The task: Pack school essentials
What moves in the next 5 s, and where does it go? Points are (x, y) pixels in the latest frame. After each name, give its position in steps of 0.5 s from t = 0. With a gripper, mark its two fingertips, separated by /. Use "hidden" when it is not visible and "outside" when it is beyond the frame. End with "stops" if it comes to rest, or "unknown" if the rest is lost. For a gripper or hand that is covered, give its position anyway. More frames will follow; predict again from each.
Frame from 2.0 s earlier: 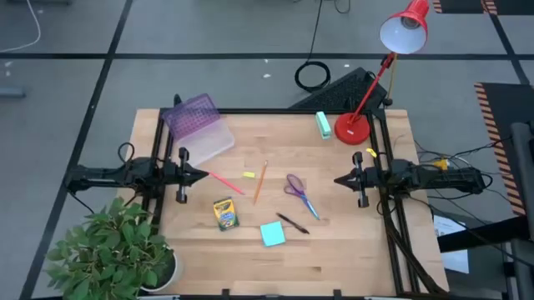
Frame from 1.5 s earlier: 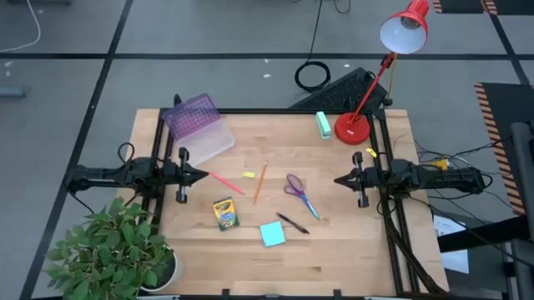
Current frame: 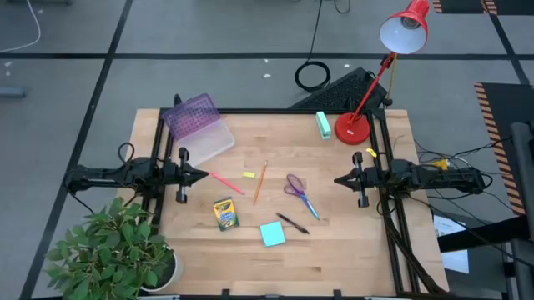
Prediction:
robot's left gripper: (209, 174)/(209, 175) (209, 174)/(209, 175) (209, 174)/(209, 175) (209, 174)/(209, 175) (209, 174)/(209, 175) (209, 174)/(209, 175) (209, 174)/(209, 175) (209, 174)/(209, 175) (206, 171)/(206, 172) (199, 156)/(199, 157) (212, 158)/(212, 158)
robot's right gripper: (334, 183)/(334, 183) (334, 183)/(334, 183) (334, 183)/(334, 183) (334, 183)/(334, 183) (335, 180)/(335, 180) (344, 166)/(344, 166) (346, 152)/(346, 152) (334, 148)/(334, 148) (328, 151)/(328, 151) (325, 153)/(325, 153) (317, 163)/(317, 163)

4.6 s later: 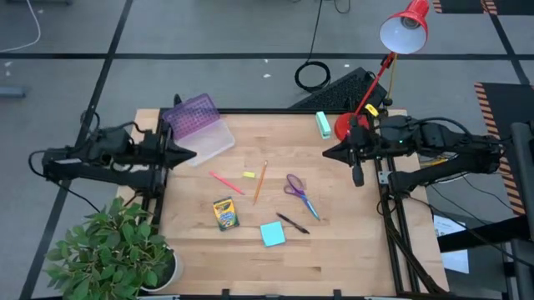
robot's left gripper: (199, 153)/(199, 154) (218, 166)/(218, 167) (239, 188)/(239, 188) (247, 191)/(247, 192) (240, 185)/(242, 192) (240, 183)/(242, 190) (231, 188)/(233, 194) (227, 182)/(228, 188) stops
robot's right gripper: (323, 153)/(323, 153) (315, 166)/(315, 166) (303, 182)/(303, 182) stops

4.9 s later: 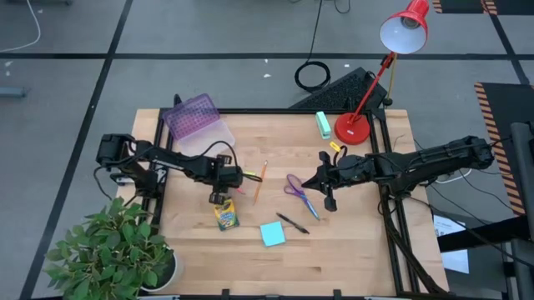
pink pen: (227, 183) (227, 183) (227, 183) (227, 183) (226, 183) (226, 183) (226, 180) (224, 168) (217, 154) (211, 143) (208, 138)
robot's left gripper: (229, 178)/(227, 185) (229, 180)/(228, 186) (229, 184)/(228, 186) (228, 184)/(228, 186) (228, 182)/(228, 184) (228, 182)/(229, 184) (227, 180)/(228, 182) (225, 166)/(226, 168) (220, 151)/(221, 153) (213, 139)/(214, 140) (210, 133)/(211, 135)

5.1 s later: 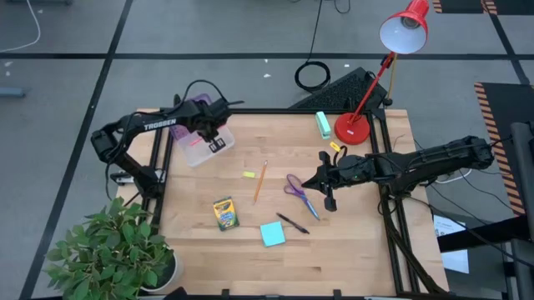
robot's left gripper: (210, 133)/(211, 135) (205, 133)/(206, 134) (206, 133)/(207, 135) (206, 134)/(207, 136) (205, 134)/(208, 138) (217, 130)/(222, 135) (238, 153)/(242, 160) (254, 172)/(258, 183) (259, 173)/(264, 187) (255, 188)/(263, 202) (260, 191)/(270, 202)

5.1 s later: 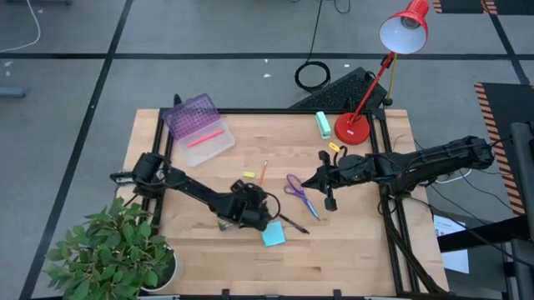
orange pencil: (260, 182) (260, 182) (260, 183) (260, 183) (264, 185) (264, 185) (264, 182) (266, 179) (264, 168) (255, 151) (242, 143)
robot's left gripper: (258, 189)/(267, 201) (257, 189)/(265, 197) (255, 190)/(261, 195) (254, 189)/(259, 195) (255, 190)/(257, 192) (255, 190)/(256, 191) (258, 187)/(258, 188) (258, 185)/(258, 186) (252, 173)/(252, 174) (243, 157)/(244, 158) (229, 150)/(229, 151)

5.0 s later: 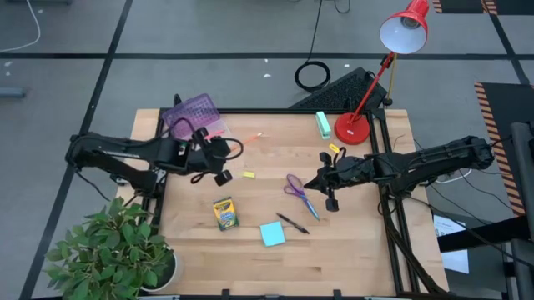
orange pencil: (242, 143) (226, 132) (211, 132) (208, 136) (208, 138) (208, 140) hidden hidden hidden hidden hidden
robot's left gripper: (229, 150)/(229, 151) (212, 140)/(213, 141) (199, 137)/(200, 139) (193, 145)/(194, 146) (192, 141)/(193, 142) (195, 142)/(195, 143) (193, 136)/(196, 140) (194, 138)/(199, 144) (189, 144)/(192, 147) (184, 147)/(187, 149) (191, 145)/(191, 146)

